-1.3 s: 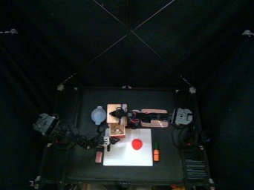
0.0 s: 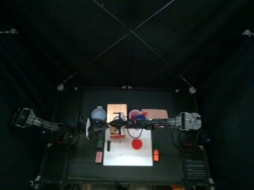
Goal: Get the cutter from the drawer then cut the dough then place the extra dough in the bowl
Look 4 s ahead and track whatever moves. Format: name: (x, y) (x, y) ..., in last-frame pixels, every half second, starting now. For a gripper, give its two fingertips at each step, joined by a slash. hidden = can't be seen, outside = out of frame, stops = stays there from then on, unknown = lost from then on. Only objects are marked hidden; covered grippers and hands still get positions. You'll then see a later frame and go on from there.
metal cookie cutter: (118, 131) (118, 131) (118, 131) (118, 131) (118, 131) (118, 130) (118, 128) (128, 131) (141, 133)
robot's left gripper: (101, 120)/(100, 128) (99, 118)/(99, 127) (99, 118)/(99, 128) (98, 117)/(99, 126) (98, 116)/(99, 125) (98, 116)/(99, 125) (98, 115)/(99, 124) (98, 114)/(100, 122) (99, 114)/(100, 122)
robot's right gripper: (110, 125)/(110, 125) (117, 128)/(117, 127) (118, 133)/(118, 126) (118, 134)/(118, 127) (118, 134)/(118, 128) (118, 133)/(118, 129) (118, 129)/(118, 127) (136, 132)/(136, 129) (147, 135)/(146, 132)

